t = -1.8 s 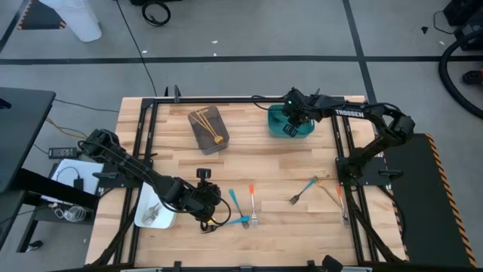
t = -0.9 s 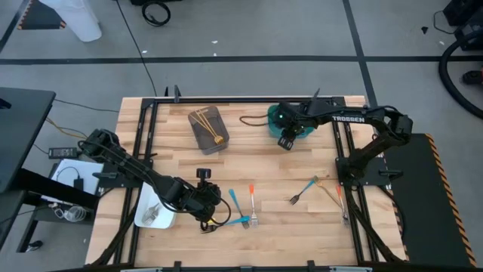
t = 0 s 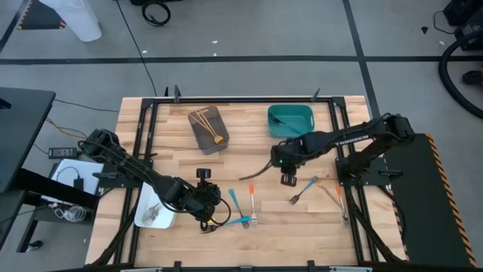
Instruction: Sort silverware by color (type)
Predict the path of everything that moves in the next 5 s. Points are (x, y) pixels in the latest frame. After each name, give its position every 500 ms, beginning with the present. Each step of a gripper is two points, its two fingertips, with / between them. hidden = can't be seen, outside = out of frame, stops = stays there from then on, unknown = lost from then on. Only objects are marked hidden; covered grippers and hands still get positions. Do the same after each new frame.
blue-handled fork: (303, 190) (303, 190) (303, 190) (303, 190) hidden (290, 187) (281, 172) (282, 145) (285, 128) (287, 124) (288, 124)
robot's left gripper: (217, 190)/(217, 193) (217, 190)/(217, 193) (217, 190)/(217, 193) (217, 190)/(217, 193) (217, 190)/(217, 193) (217, 190)/(217, 193) (217, 190)/(217, 193) (220, 182)/(219, 185) (223, 166)/(222, 169) (221, 155)/(221, 158) (221, 153)/(221, 156)
robot's right gripper: (283, 170)/(284, 165) (293, 186)/(293, 178) (299, 195)/(298, 187) (305, 194)/(304, 187) (304, 194)/(303, 190) (292, 192)/(292, 192) (278, 179)/(278, 179) (277, 151)/(277, 151) (279, 132)/(279, 132) (283, 120)/(283, 120) (287, 122)/(287, 121)

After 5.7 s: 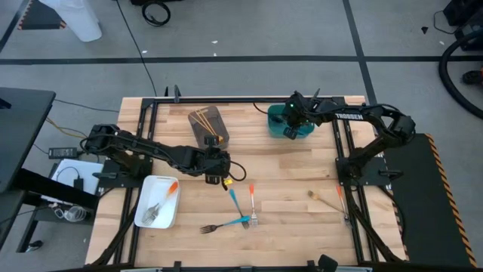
robot's left gripper: (222, 153)/(223, 157) (223, 156)/(223, 159) (225, 161)/(225, 164) (225, 162)/(225, 165) (225, 164)/(225, 167) (224, 168)/(225, 172) stops
robot's right gripper: (288, 122)/(290, 120) (287, 123)/(288, 119) (287, 125)/(289, 122) (284, 136)/(285, 132) (285, 159)/(286, 155) (294, 175)/(295, 171) (304, 188)/(306, 185) (309, 197)/(312, 192) (316, 199)/(320, 193) (318, 202)/(322, 197) (321, 205)/(324, 200)

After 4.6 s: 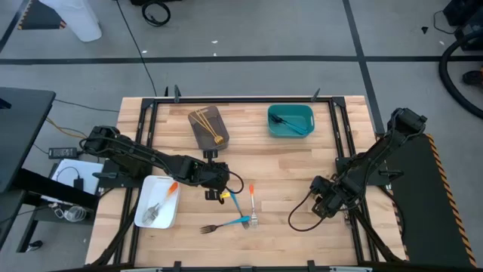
gold fork: (325, 202) hidden hidden hidden hidden (312, 201) (302, 194) (290, 183) (278, 171) (270, 165) (264, 164)
robot's left gripper: (223, 171)/(223, 174) (223, 171)/(223, 174) (219, 173)/(219, 176) (218, 173)/(218, 176) (225, 178)/(225, 181) (230, 182)/(229, 186) (235, 182)/(235, 186) (242, 182)/(242, 188) (252, 169)/(252, 177) (254, 161)/(255, 172) (257, 170)/(255, 182)
robot's right gripper: (319, 202)/(322, 196) (321, 206)/(324, 200) (319, 207)/(320, 206) (317, 208)/(317, 208) (314, 206)/(315, 206) (305, 201)/(306, 200) (295, 190)/(296, 190) (282, 184)/(282, 183) (274, 165)/(275, 165) (267, 160)/(267, 160) (260, 164)/(260, 163)

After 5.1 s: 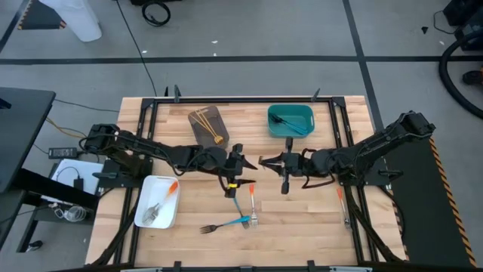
gold fork: (263, 164) (262, 166) (261, 167) (261, 165) (262, 162) (257, 158) (252, 154) (246, 150) (226, 143) (212, 136) (209, 130)
robot's left gripper: (257, 170)/(256, 182) (261, 172)/(259, 184) (257, 167)/(255, 179) (261, 168)/(259, 179) (263, 161)/(263, 168) (263, 161)/(263, 162) (260, 157)/(260, 159) (247, 146)/(247, 147) (225, 130)/(225, 131) (205, 120)/(204, 121) (201, 117)/(200, 118)
robot's right gripper: (260, 163)/(260, 162) (259, 165)/(259, 165) (259, 169)/(259, 169) (259, 165)/(259, 164) (259, 160)/(259, 160) (259, 159)/(259, 159) (260, 162)/(261, 154) (262, 166)/(265, 158) (263, 173)/(265, 165) (259, 177)/(261, 168) (259, 177)/(261, 169)

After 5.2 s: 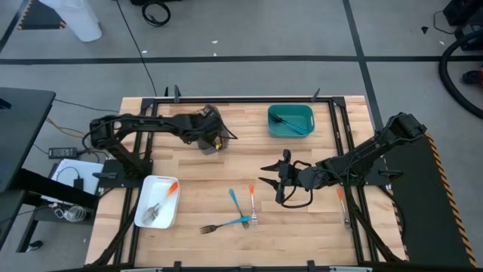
robot's left gripper: (202, 119)/(201, 120) (204, 123)/(202, 124) (208, 121)/(205, 125) (218, 133)/(216, 137) (231, 152)/(230, 158) (240, 167)/(240, 173) (247, 176)/(245, 182) stops
robot's right gripper: (259, 177)/(261, 169) (259, 178)/(260, 169) (259, 178)/(260, 170) (262, 181)/(264, 173) (275, 189)/(278, 183) (300, 202)/(304, 197) (322, 207)/(327, 202) (335, 210)/(341, 205) (338, 212)/(343, 207) (343, 213)/(346, 207) (346, 210)/(349, 205)

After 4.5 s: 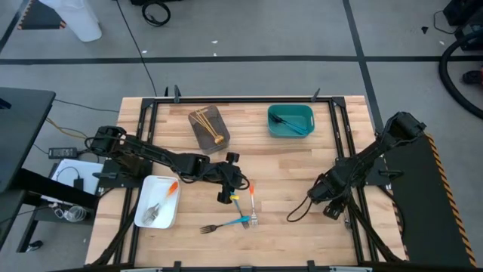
orange-handled fork: (344, 209) (341, 211) (338, 214) (333, 218) (332, 218) (328, 216) (319, 211) (314, 207) (310, 203) (305, 199) (299, 195)
robot's left gripper: (246, 178)/(245, 184) (246, 177)/(245, 183) (246, 177)/(245, 183) (246, 177)/(244, 183) (243, 176)/(241, 182) (240, 176)/(238, 182) (238, 176)/(237, 182) (236, 178)/(235, 184) (234, 181)/(232, 187) (238, 185)/(237, 192) (246, 187)/(245, 194)
robot's right gripper: (343, 213)/(346, 207) (346, 210)/(349, 205) (343, 219)/(346, 213) (333, 220)/(336, 216) (332, 219)/(333, 219) (330, 217)/(330, 217) (323, 212)/(323, 212) (319, 209)/(319, 209) (311, 203)/(312, 202) (306, 200)/(306, 200) (298, 198)/(298, 198)

